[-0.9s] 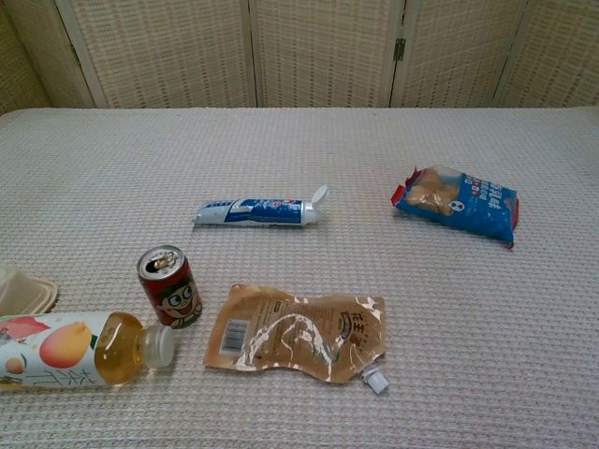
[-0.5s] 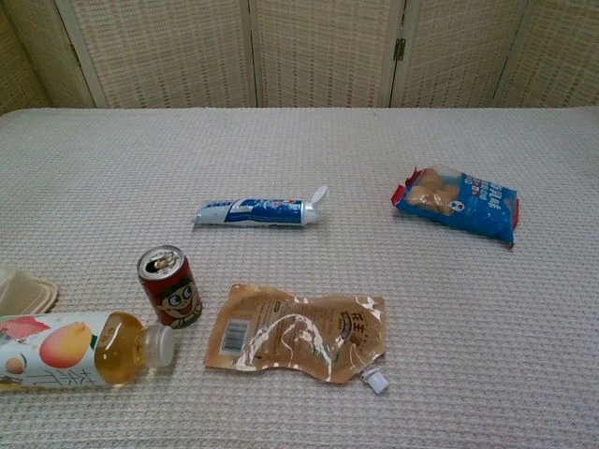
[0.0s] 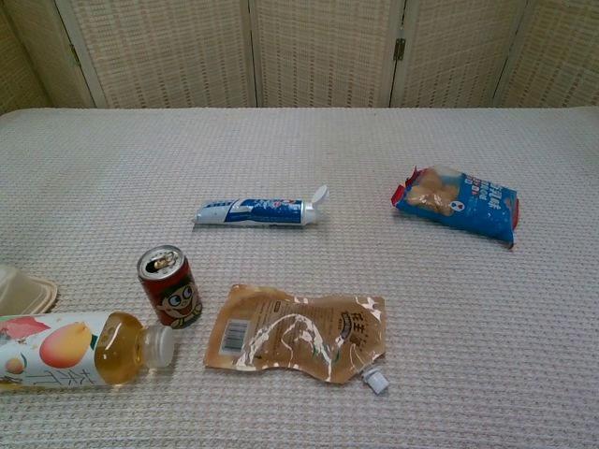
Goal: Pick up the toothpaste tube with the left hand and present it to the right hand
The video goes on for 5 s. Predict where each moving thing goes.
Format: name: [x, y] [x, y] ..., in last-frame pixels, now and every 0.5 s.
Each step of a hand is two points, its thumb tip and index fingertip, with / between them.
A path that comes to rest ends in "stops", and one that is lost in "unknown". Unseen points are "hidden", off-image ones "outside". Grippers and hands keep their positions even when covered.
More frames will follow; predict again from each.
blue and white toothpaste tube: [259, 211] [259, 211] [259, 211] [259, 211] [259, 212] [259, 214] [259, 215] [259, 216] [251, 213] [246, 187] [271, 173]
left robot hand: outside [76, 174]/[121, 94] [154, 197]/[188, 135] [213, 216]/[237, 171] [222, 220]/[238, 183] [222, 218]/[235, 183] [251, 227]/[268, 193] [252, 227]/[263, 200] [250, 221]/[256, 198] [247, 196]/[253, 171] [270, 184]/[278, 153]

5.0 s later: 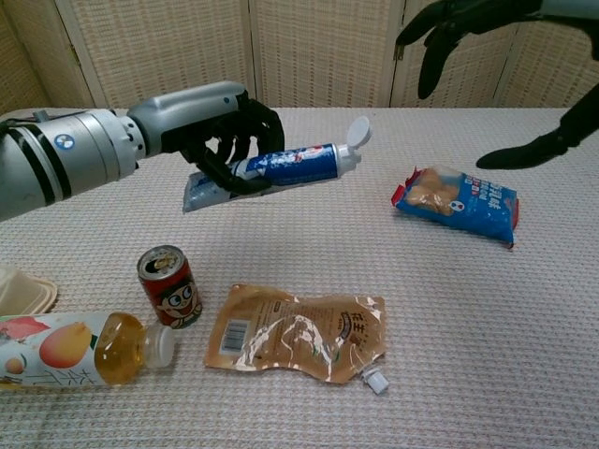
blue and white toothpaste tube: [271, 173] [281, 179] [282, 179] [282, 173] [292, 156] [307, 149] [315, 137] [318, 123] [317, 127] [317, 121] [308, 119]
left robot hand: [270, 184]/[278, 153] [279, 191]/[287, 159] [280, 192]/[288, 158] [279, 187]/[286, 153] [283, 172]/[288, 135] [297, 167]/[300, 129] [306, 158]/[306, 118] [309, 145]/[308, 103] [312, 147]/[311, 103] [315, 138]/[311, 94] [306, 137]/[303, 93]
right robot hand: [478, 164]/[423, 96] [430, 175]/[383, 118] [417, 183]/[374, 131] [432, 179]/[391, 125] [438, 161]/[389, 82] outside outside outside outside outside outside

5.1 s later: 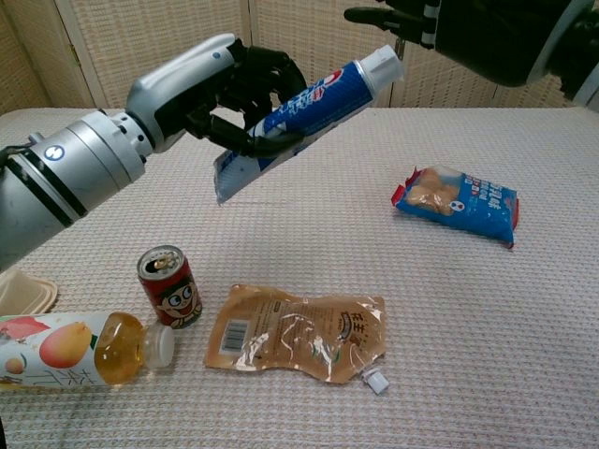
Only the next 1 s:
blue and white toothpaste tube: [306, 119] [256, 179] [209, 211]
left robot hand: [303, 138]/[300, 94] [257, 190]/[262, 159] [192, 196]/[218, 152]

